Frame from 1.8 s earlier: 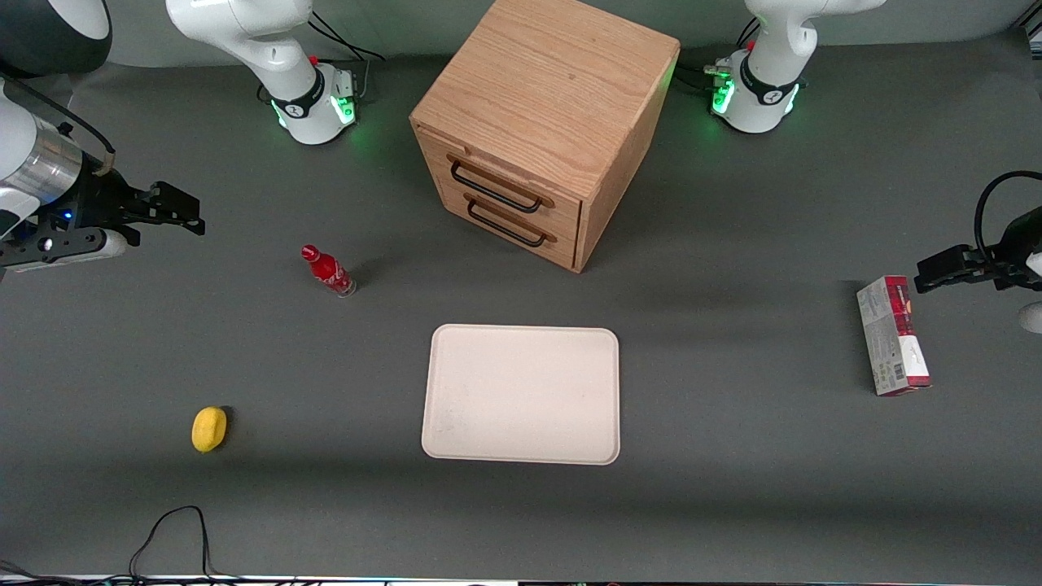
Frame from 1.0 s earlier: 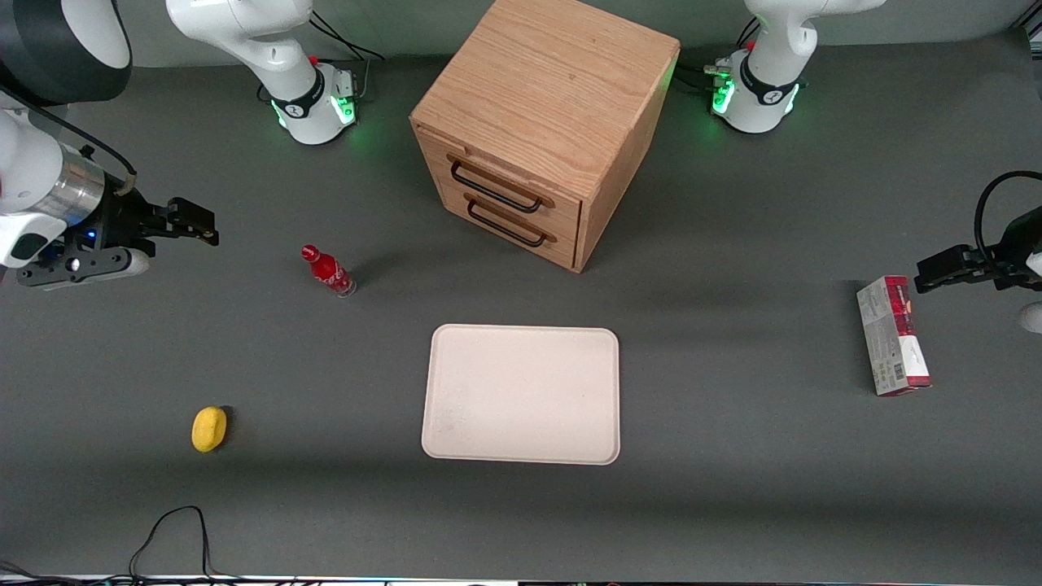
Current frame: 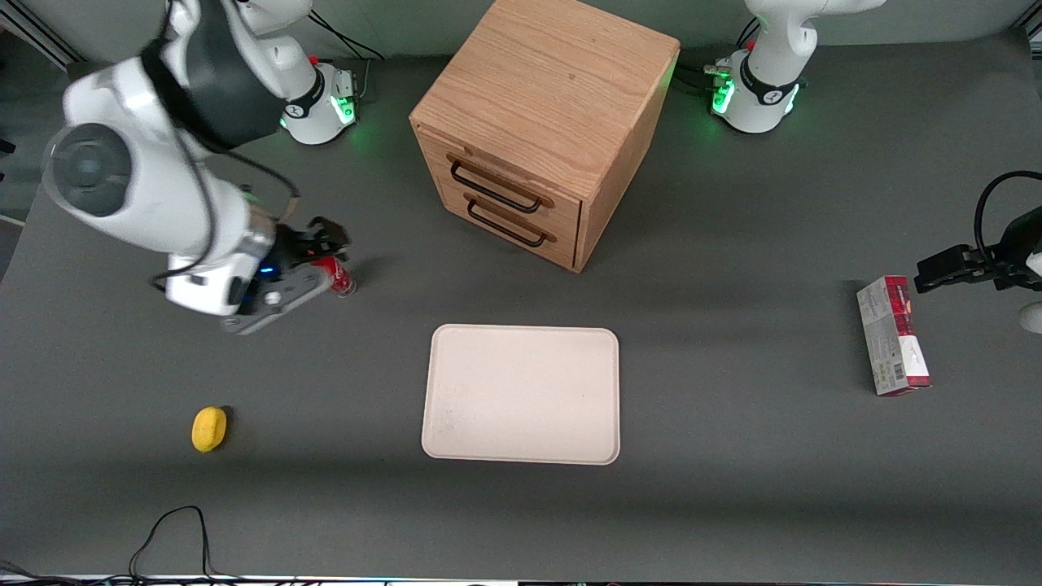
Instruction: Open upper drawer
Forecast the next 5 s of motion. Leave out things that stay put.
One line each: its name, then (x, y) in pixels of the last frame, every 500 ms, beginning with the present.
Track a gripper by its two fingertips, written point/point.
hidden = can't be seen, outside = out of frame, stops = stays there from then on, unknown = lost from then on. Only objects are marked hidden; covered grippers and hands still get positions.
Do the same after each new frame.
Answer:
gripper: (294, 286)/(345, 256) (393, 254)/(436, 214) (447, 233)/(479, 189) (458, 218)/(482, 172) (460, 210)/(484, 164) (459, 213)/(482, 167) (452, 220)/(476, 175) (454, 223)/(478, 178) (455, 235)/(481, 190) (459, 232)/(483, 188) (462, 223)/(486, 178)

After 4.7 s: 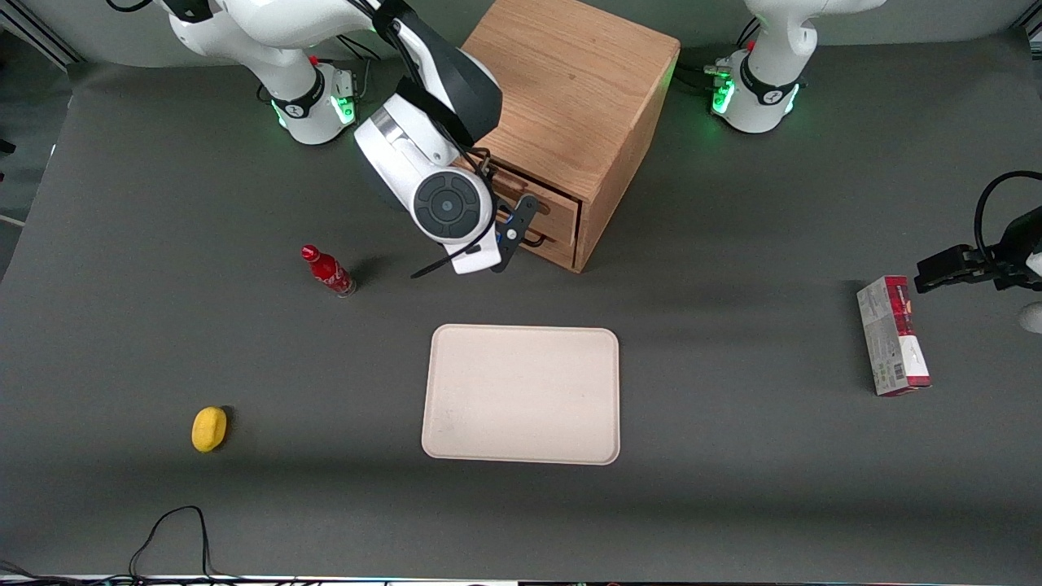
wooden upper drawer with black handle: (529, 142) (529, 142) (529, 142) (529, 142) (525, 148) (514, 164) (503, 179) (496, 190) (490, 200) (483, 210) (476, 219)
gripper: (459, 228)/(483, 184) (464, 224)/(487, 179) (468, 238)/(492, 195) (465, 244)/(488, 201) (461, 252)/(485, 209) (448, 272)/(474, 229) (434, 296)/(461, 254) (426, 311)/(453, 267) (415, 321)/(443, 277) (400, 333)/(429, 289) (393, 344)/(422, 300)

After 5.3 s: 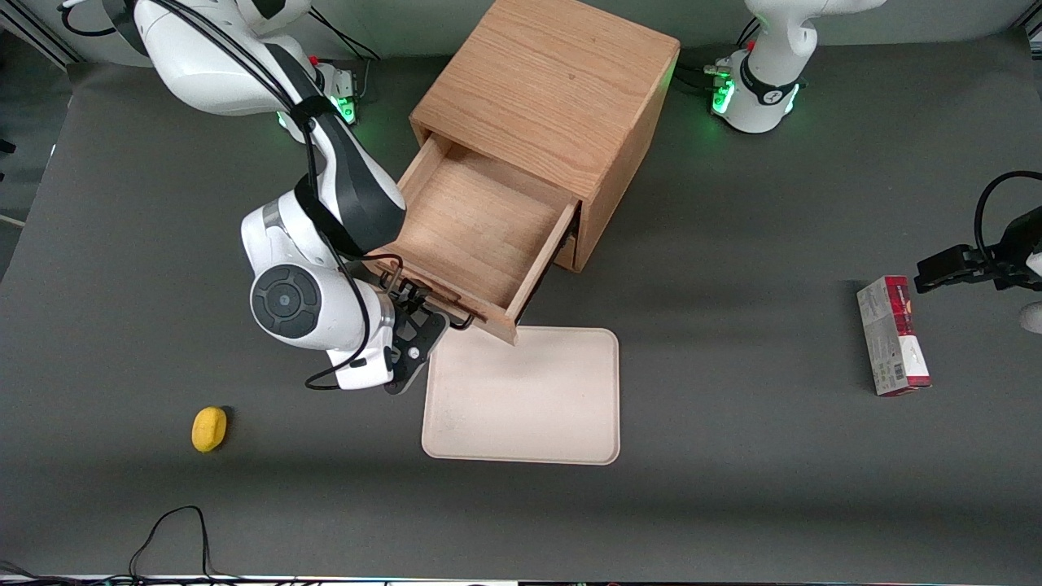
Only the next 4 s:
wooden upper drawer with black handle: (474, 223) (467, 233) (462, 239) stops
gripper: (393, 351)/(424, 307) (386, 365)/(417, 321) (378, 370)/(410, 327) (376, 372)/(408, 328) (345, 374)/(380, 328) (262, 334)/(305, 290) (186, 266)/(239, 248) (174, 266)/(228, 253) (167, 257)/(222, 244)

